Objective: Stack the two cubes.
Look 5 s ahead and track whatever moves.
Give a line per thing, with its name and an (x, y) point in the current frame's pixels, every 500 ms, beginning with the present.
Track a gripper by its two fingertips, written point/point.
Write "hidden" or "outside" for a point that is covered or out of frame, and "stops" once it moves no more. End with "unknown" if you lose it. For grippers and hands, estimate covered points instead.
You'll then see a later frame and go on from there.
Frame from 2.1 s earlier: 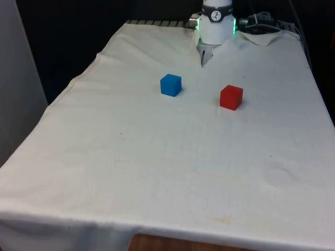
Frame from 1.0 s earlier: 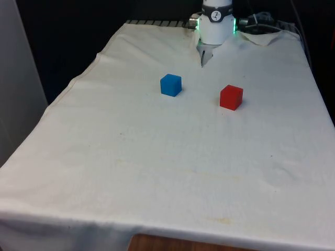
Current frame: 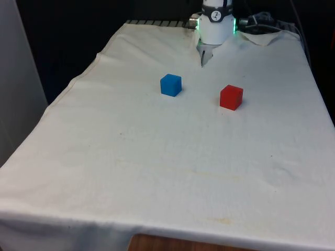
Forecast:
black robot gripper: (188, 2)/(225, 7) (188, 13)/(224, 18) (189, 21)/(223, 26) (187, 29)/(220, 34) (178, 40)/(209, 45) (168, 51)/(196, 56) (165, 57)/(193, 63) (162, 63)/(189, 69) (161, 69)/(187, 76) (161, 74)/(187, 81) (160, 77)/(185, 84)

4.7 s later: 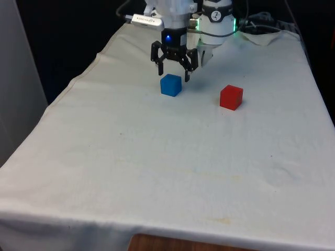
blue cube: (171, 85) (171, 85) (171, 85) (170, 85) (172, 81) (177, 71) (184, 65) (196, 63) (209, 62) (223, 61) (236, 65)
black robot gripper: (161, 75)/(186, 82) (159, 79)/(184, 86) (159, 83)/(181, 90) (161, 85)/(178, 90) (164, 80)/(180, 86) (169, 70)/(186, 76) (175, 63)/(193, 69) (187, 62)/(205, 68) (200, 61)/(219, 67) (213, 61)/(232, 67) (227, 64)/(245, 71)

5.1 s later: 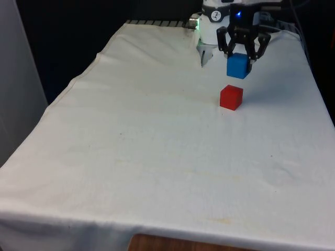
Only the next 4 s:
blue cube: (239, 66) (239, 72) (239, 77) (238, 82) (236, 82) stops
black robot gripper: (229, 65)/(248, 72) (229, 71)/(248, 77) (230, 76)/(248, 83) (229, 80)/(248, 87) (223, 79)/(247, 87) (218, 75)/(247, 84) (216, 67)/(246, 75) (213, 60)/(246, 67) (210, 59)/(245, 65)

